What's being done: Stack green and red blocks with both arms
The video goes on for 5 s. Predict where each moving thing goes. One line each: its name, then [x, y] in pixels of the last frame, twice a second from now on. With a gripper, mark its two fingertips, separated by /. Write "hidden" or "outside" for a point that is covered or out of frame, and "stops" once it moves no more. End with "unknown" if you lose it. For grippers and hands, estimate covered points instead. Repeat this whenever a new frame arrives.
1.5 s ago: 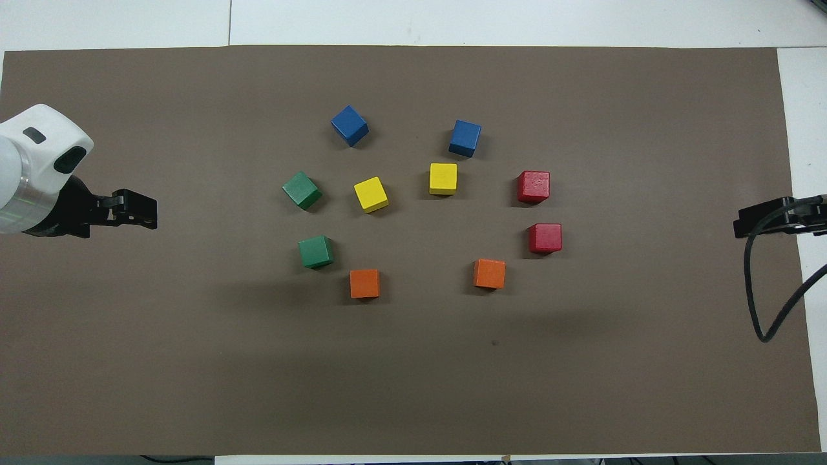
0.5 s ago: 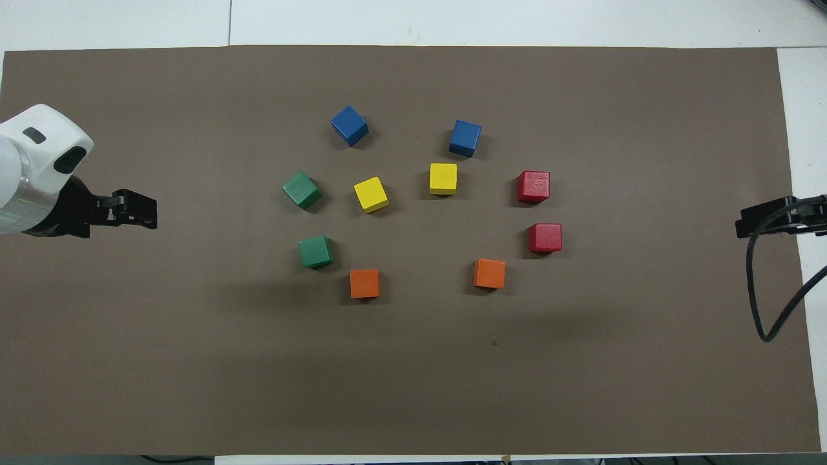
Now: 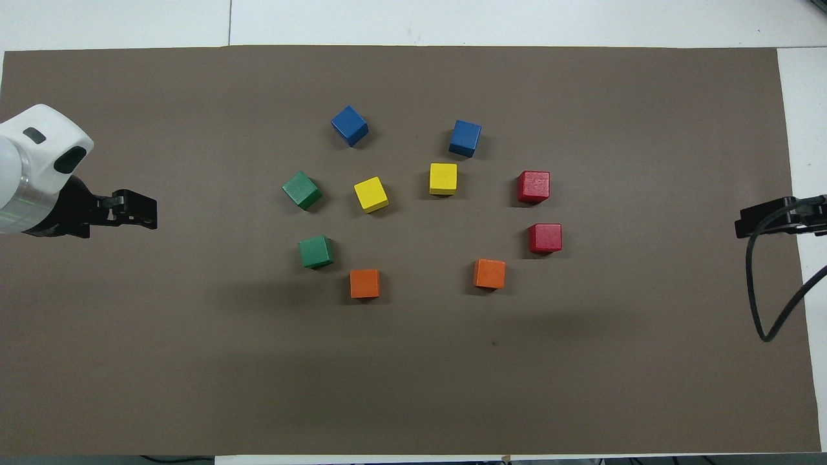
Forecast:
red block: [545, 238] [545, 238] [545, 238] [545, 238] [545, 238] [545, 238] [545, 238] [545, 238] [558, 239] [625, 206] [651, 198]
green block: [315, 252] [315, 252] [315, 252] [315, 252] [315, 252] [315, 252] [315, 252] [315, 252] [315, 252] [316, 252] [293, 248]
robot's left gripper: [149, 220]/[85, 229] [149, 220]/[85, 229] [149, 220]/[85, 229] [149, 220]/[85, 229] [149, 219]/[85, 229] [182, 221]/[123, 237] [280, 225]/[230, 244] [325, 235]/[281, 254] [341, 240]/[299, 259] [337, 242]/[299, 259] [328, 248]/[304, 259]
robot's right gripper: [815, 227]/[742, 229] [707, 223]/[640, 224] [649, 219]/[589, 219] [597, 222]/[544, 222] [583, 222]/[535, 222] [575, 221]/[528, 222] [573, 229]/[527, 230] [567, 232]/[530, 232] [568, 233]/[542, 233] [656, 190]/[627, 193] [673, 190]/[646, 193]

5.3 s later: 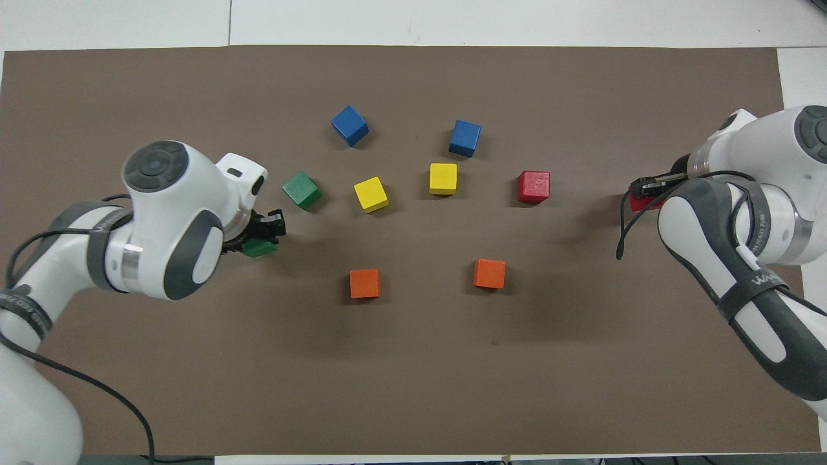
green block: [257, 242] [171, 220] [158, 215] [160, 218] stops
robot's left gripper: [278, 238]/[252, 247] [180, 219]/[152, 222] [171, 213]/[144, 213] [173, 218]/[146, 218] [174, 221]/[148, 222] [182, 219]/[136, 221] [193, 188]/[149, 207] [268, 166]/[232, 199] [305, 166]/[271, 198] [312, 172]/[279, 203] [313, 176]/[281, 206]
robot's right gripper: [664, 189]/[637, 191] [656, 187]/[630, 190] [658, 190]/[632, 192] [657, 191]/[631, 194] [657, 191]/[629, 194] [657, 179]/[609, 183] [577, 174]/[526, 176] [566, 170]/[519, 171] [562, 181]/[517, 181] [560, 184]/[516, 185] [553, 186]/[522, 186]

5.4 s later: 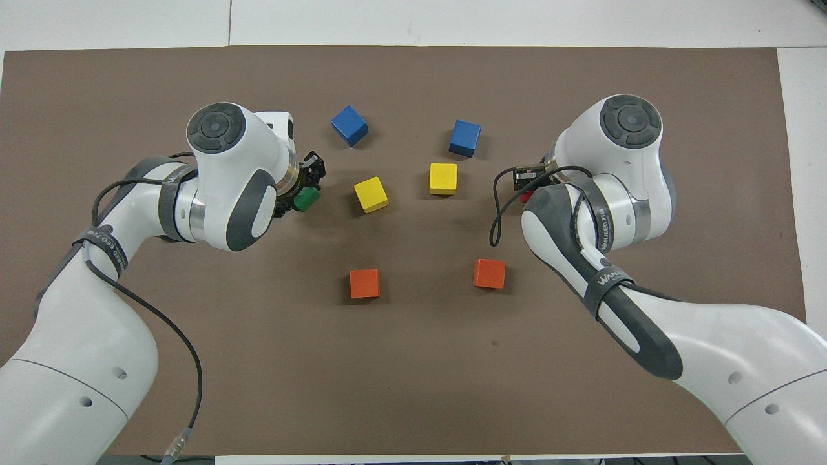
red block: [535, 187] [592, 184] [661, 180] [664, 186] [659, 188] [654, 190] stops
green block: [302, 195] [237, 200] [152, 205] [138, 213] [139, 217] stops
robot's left gripper: [314, 184]/[293, 204] [271, 190]/[247, 204] [169, 205]/[139, 210] [154, 217]/[126, 218] [158, 220]/[131, 221] [157, 222]/[130, 224] [165, 226]/[124, 229] [168, 223]/[120, 227] [136, 213]/[82, 217] [109, 225]/[47, 229] [134, 223]/[73, 225]
robot's right gripper: [551, 186]/[525, 186] [627, 169]/[598, 172] [687, 175]/[657, 181] [686, 185]/[658, 190] [678, 187]/[650, 192] [674, 186]/[646, 191] stops

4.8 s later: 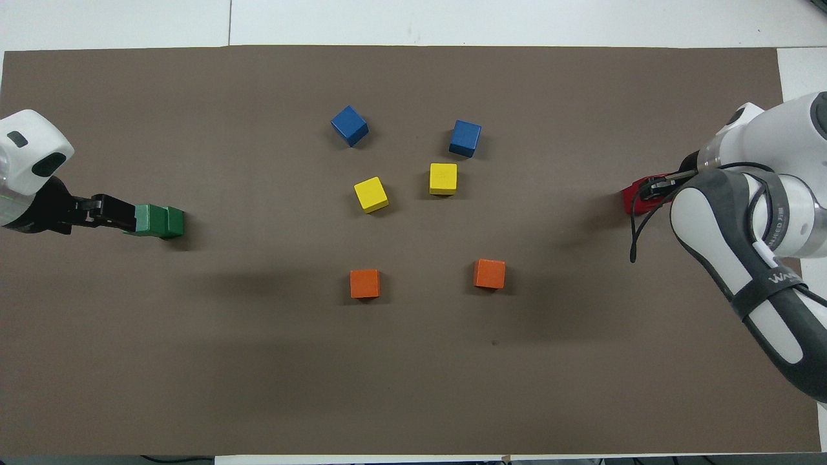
robot's left gripper: [127, 223]/[65, 226] [126, 220]/[64, 222] [131, 216]/[68, 217] [132, 216]/[69, 218] [132, 215]/[70, 216] [123, 212]/[59, 213] [123, 212]/[57, 213] [112, 209]/[44, 211] stops
robot's right gripper: [672, 189]/[644, 193] [671, 189]/[644, 193] [684, 187]/[637, 193] [686, 184]/[638, 190] [730, 174]/[669, 186] [791, 200]/[719, 211] [820, 223]/[745, 231] [823, 224]/[749, 230] [823, 223]/[749, 227] outside/[758, 226] outside/[760, 226]

